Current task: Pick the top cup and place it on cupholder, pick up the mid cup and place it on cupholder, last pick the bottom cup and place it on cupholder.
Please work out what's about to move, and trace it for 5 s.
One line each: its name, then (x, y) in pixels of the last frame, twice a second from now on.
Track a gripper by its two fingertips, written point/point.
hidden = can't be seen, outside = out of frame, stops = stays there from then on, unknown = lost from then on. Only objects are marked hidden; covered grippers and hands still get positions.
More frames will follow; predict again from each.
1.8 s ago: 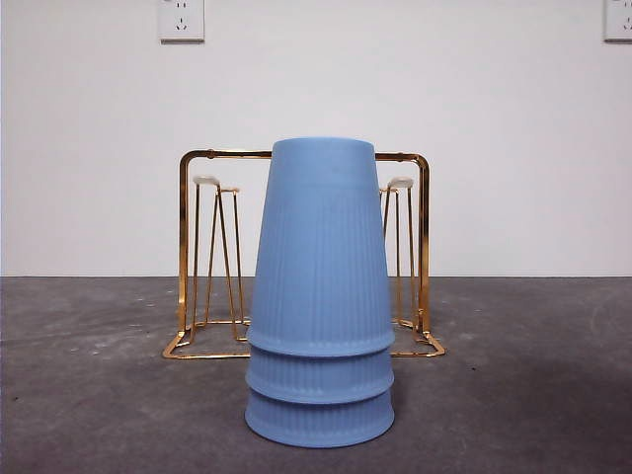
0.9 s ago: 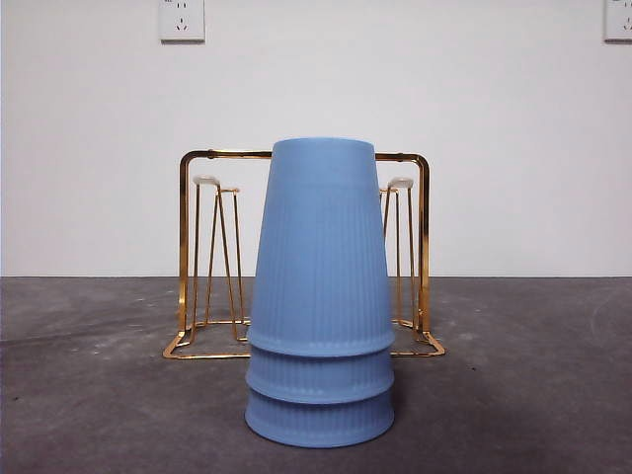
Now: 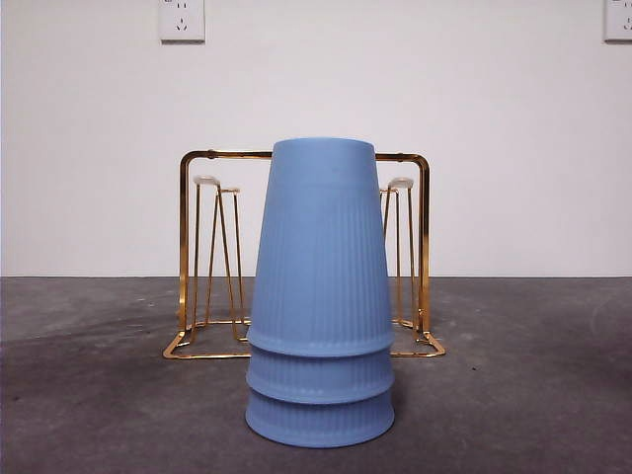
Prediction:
blue ribbed cup: (322, 249) (322, 249) (322, 249) (322, 249) (321, 248) (319, 151) (382, 63) (409, 122) (397, 214) (396, 243) (396, 243)
left gripper: outside (33, 26)/(64, 0) (33, 26)/(64, 0) (33, 26)/(64, 0) (33, 26)/(64, 0) (33, 26)/(64, 0) (33, 26)/(64, 0) (33, 26)/(64, 0) (33, 26)/(64, 0) (37, 28)/(70, 0) (114, 49)/(163, 0)
right gripper: outside (451, 1)/(506, 13) (308, 38)/(373, 106) (278, 148)/(356, 184) (277, 168)/(351, 186) (276, 78)/(352, 103) (346, 5)/(413, 18) (376, 76)/(437, 79) (363, 165)/(426, 175) (371, 131)/(438, 154) (424, 25)/(487, 59)

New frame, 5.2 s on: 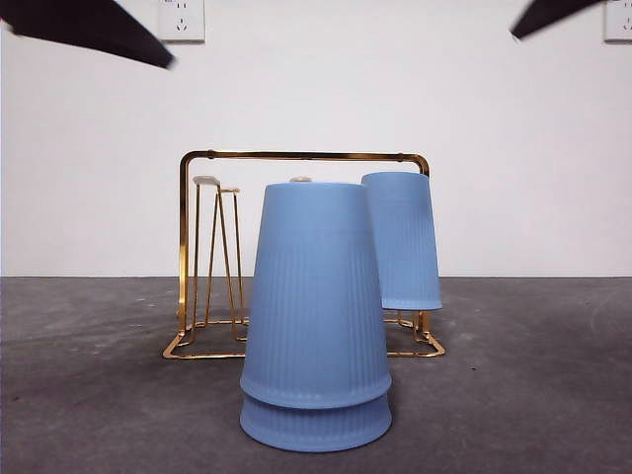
blue ribbed cup: (316, 297) (316, 297) (315, 295) (315, 296) (313, 299) (314, 262) (262, 112) (189, 81) (194, 197) (199, 229) (200, 242)
left gripper: (171, 64)/(232, 0) (272, 186)/(363, 148) (287, 225)/(369, 213) (312, 194)/(375, 175) (276, 231)/(360, 226) (279, 209)/(362, 202) (220, 73)/(301, 53) (150, 39)/(220, 35) (156, 148)/(225, 146) (135, 132)/(205, 124) (56, 33)/(127, 29)
right gripper: (456, 0)/(515, 36) (522, 2)/(580, 86) (522, 2)/(580, 86) (522, 2)/(580, 86) (522, 2)/(580, 86) (522, 2)/(580, 86) (522, 2)/(580, 86) (522, 2)/(580, 86) (513, 2)/(570, 83) (472, 0)/(532, 71) (345, 72)/(423, 142)

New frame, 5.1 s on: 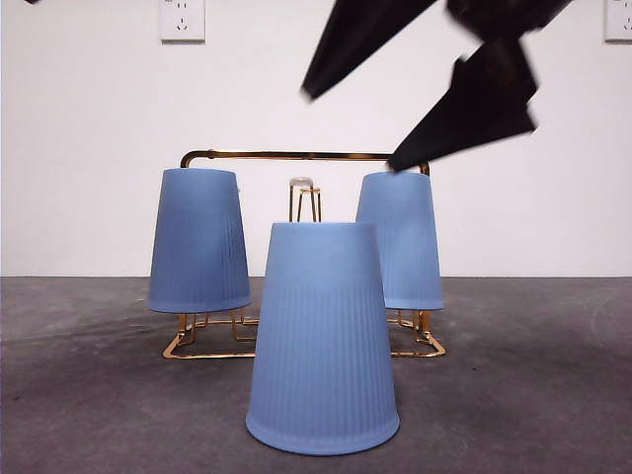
blue ribbed cup: (322, 341) (322, 340) (317, 273) (310, 92) (302, 181) (299, 235) (298, 243) stops
right gripper: (308, 96)/(392, 167) (263, 259)/(363, 287) (275, 202)/(354, 220) (279, 31)/(344, 59) (267, 128)/(331, 140) (258, 142)/(329, 158) (346, 0)/(408, 15) (478, 0)/(531, 25) (475, 0)/(527, 18) (469, 0)/(521, 11) (469, 0)/(521, 11)

